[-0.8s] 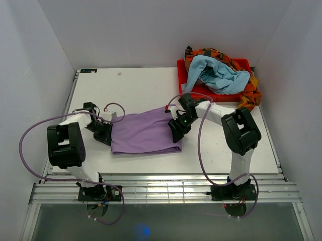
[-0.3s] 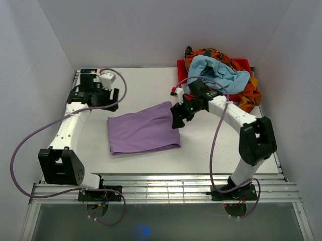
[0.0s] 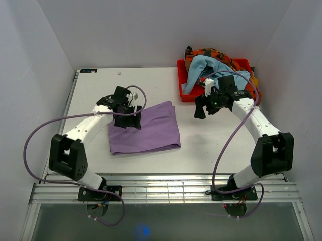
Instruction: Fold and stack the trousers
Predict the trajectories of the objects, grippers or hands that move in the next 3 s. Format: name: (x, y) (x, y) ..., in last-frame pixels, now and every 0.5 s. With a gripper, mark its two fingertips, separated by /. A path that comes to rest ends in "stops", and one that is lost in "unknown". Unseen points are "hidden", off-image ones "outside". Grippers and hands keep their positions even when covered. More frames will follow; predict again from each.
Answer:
purple folded trousers: (145, 131) (134, 120) (118, 102) (114, 91) (110, 84) stops
robot's left gripper: (127, 127)/(140, 128) (117, 128)/(127, 126) (98, 105)/(107, 106) (93, 91)/(101, 92) (88, 87)/(102, 87) (72, 44)/(90, 45) (94, 114)/(109, 115)
robot's right gripper: (194, 117)/(205, 110) (198, 122)/(209, 116) (198, 123)/(209, 118) (199, 126)/(209, 120) (199, 124)/(210, 118) (207, 115)/(220, 107) (208, 135)/(221, 128)

